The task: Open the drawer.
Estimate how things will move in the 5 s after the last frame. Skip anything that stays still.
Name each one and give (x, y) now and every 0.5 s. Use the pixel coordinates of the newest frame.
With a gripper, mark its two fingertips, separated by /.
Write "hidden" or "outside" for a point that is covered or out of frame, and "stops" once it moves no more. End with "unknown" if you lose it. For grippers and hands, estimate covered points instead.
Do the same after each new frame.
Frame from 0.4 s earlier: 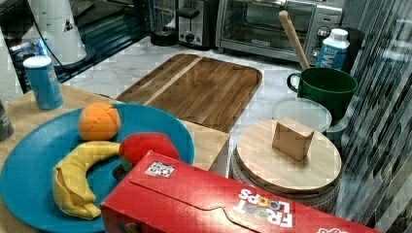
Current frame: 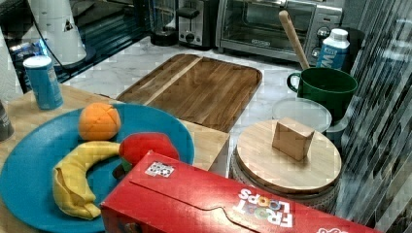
wooden drawer with black handle: hidden hidden hidden hidden hidden hidden hidden hidden hidden (105, 147) (116, 140)
black robot gripper: outside outside (181, 35)/(209, 29) (176, 49)/(204, 41) (167, 71)/(196, 62) (159, 93)/(188, 82) (156, 106)/(185, 95) (154, 117)/(183, 107) (153, 124)/(182, 113) (152, 124)/(181, 113) (164, 107)/(191, 98)

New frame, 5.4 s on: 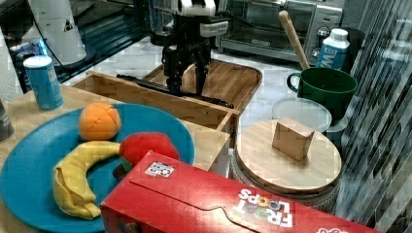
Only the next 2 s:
wooden drawer with black handle: (131, 127) (142, 119) (152, 111) (161, 105) (161, 105)
black robot gripper: (175, 103)/(198, 95) (182, 96)/(205, 89) (189, 89)/(213, 82) (195, 84)/(218, 77) (195, 84)/(218, 77)

